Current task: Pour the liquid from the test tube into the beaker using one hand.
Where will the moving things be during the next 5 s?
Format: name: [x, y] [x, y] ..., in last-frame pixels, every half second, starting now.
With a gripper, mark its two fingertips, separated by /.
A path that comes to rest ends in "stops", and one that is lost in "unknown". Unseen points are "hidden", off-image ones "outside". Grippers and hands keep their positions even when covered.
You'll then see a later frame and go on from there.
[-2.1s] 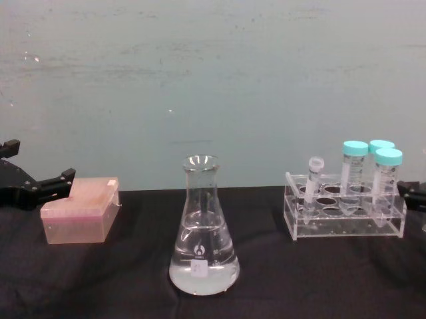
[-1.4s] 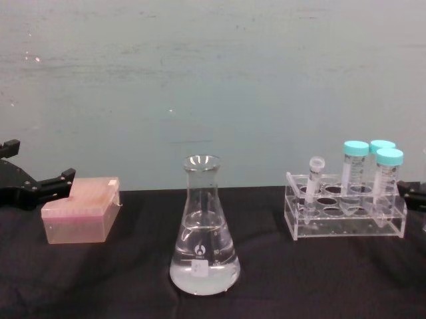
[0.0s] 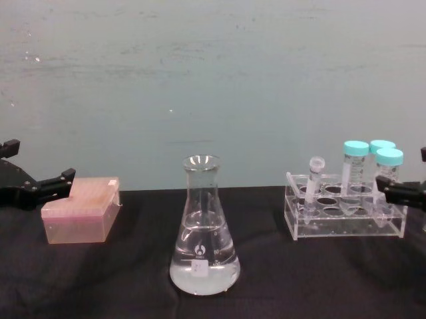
right gripper: [379, 182]/[424, 154] [361, 172]/[403, 146] [346, 171]/[385, 145] [333, 170]/[369, 146] [319, 172]/[353, 148] [308, 177]/[339, 152] [304, 179]/[335, 155] [300, 179]/[329, 155] [300, 181]/[329, 158] [300, 181]/[329, 158] [303, 178]/[326, 160]

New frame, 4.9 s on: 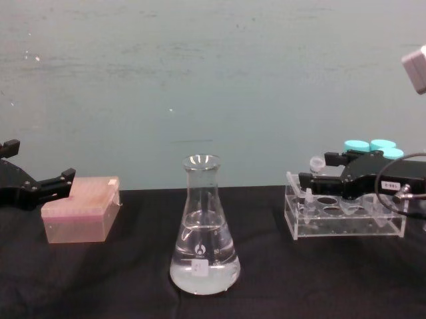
small clear test tube: [311, 190] [312, 189] [313, 188] [313, 187] [313, 176] [315, 151] [312, 133] [296, 122] [281, 112] [270, 107] [258, 101]
right gripper: [302, 179]/[327, 159] [309, 174]/[322, 163] [311, 172]/[319, 165] [311, 171]/[319, 164] [311, 159]/[320, 153] [314, 134]/[324, 128] [311, 115]/[320, 109] [293, 108]/[302, 99] [277, 100]/[286, 89] [264, 96]/[272, 84] [249, 91]/[258, 77]

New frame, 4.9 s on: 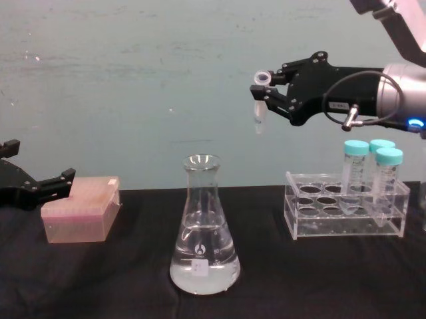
small clear test tube: [261, 101] [244, 99] [226, 104] [225, 110] [221, 110] [219, 110] [218, 109] [217, 108] [215, 108] [213, 108] [211, 108]
right gripper: [253, 91]/[262, 78] [236, 90]/[243, 76] [216, 96]/[224, 81] [214, 106]/[220, 89] [209, 109]/[215, 90] [207, 112]/[212, 92] [206, 114]/[210, 94] [205, 117]/[208, 97] [202, 118]/[205, 97] [200, 119]/[202, 98] [198, 120]/[199, 99]

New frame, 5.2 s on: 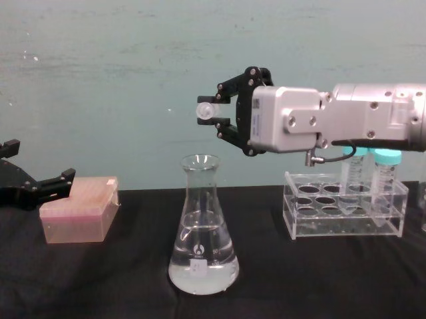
small clear test tube: [210, 109] [212, 107] [214, 106] [213, 106] [212, 104] [211, 101] [210, 99] [210, 97] [216, 91] [223, 83] [256, 64]
right gripper: [198, 121]/[198, 100] [201, 120]/[200, 99] [203, 120]/[202, 99] [203, 122]/[202, 101] [202, 121]/[201, 100] [201, 118]/[199, 98] [200, 117]/[197, 97] [201, 116]/[198, 97] [206, 106]/[204, 86] [211, 93]/[213, 73] [244, 64]/[250, 45]

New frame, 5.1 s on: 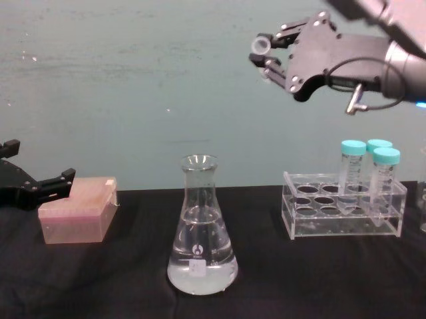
small clear test tube: [264, 59] [301, 59] [315, 74] [322, 100] [326, 125] [322, 140] [315, 149] [312, 158] [310, 166] [310, 169] [309, 179]
right gripper: [252, 58]/[259, 39] [293, 47]/[302, 34] [311, 53]/[322, 45] [318, 77]/[327, 70] [321, 103]/[330, 97] [316, 119]/[325, 113] [309, 128]/[318, 122] [306, 138]/[314, 131] [303, 147]/[312, 140] [303, 150]/[311, 143] [300, 152]/[312, 141]

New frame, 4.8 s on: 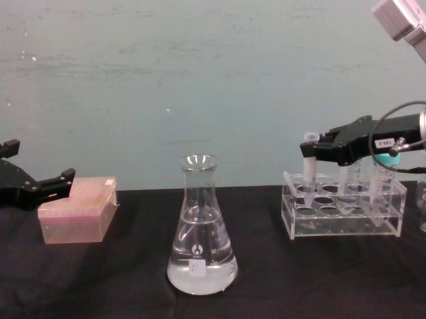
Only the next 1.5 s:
small clear test tube: [310, 169] [308, 190] [311, 193] [311, 193]
right gripper: [303, 150]/[311, 143] [297, 155]/[315, 137] [293, 159]/[319, 134] [293, 159]/[319, 134]

